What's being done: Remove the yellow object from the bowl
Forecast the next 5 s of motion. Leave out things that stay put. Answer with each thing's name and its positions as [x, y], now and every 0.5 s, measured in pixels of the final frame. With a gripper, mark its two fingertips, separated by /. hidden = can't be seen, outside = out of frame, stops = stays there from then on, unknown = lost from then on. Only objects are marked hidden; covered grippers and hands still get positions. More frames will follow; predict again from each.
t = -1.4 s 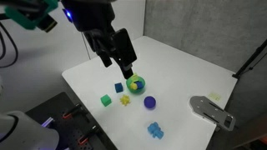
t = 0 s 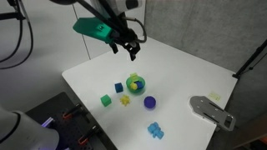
yellow toy bear: [134, 84] [134, 84] [134, 84] [134, 84] [134, 84] [134, 84] [134, 84] [135, 84] [135, 80] [140, 79] [149, 97]
gripper: [133, 61]/[117, 54] [139, 67]/[125, 59] [142, 74]/[130, 67] [142, 79]/[130, 74] [140, 84]/[129, 81] [139, 87]/[128, 84] [138, 85]/[132, 84] [137, 83]/[136, 83] [137, 78]/[136, 77] [142, 75]/[142, 74] [155, 83]/[155, 82]

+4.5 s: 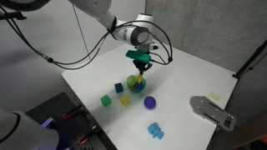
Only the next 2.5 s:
yellow toy bear: [140, 78] [149, 96] [157, 114] [158, 116] [159, 119] [159, 119]
gripper: [142, 75]/[141, 74] [154, 82]/[153, 81] [166, 87]/[160, 83] [167, 83]/[155, 75] [154, 73]/[142, 66] [136, 65]/[124, 57]

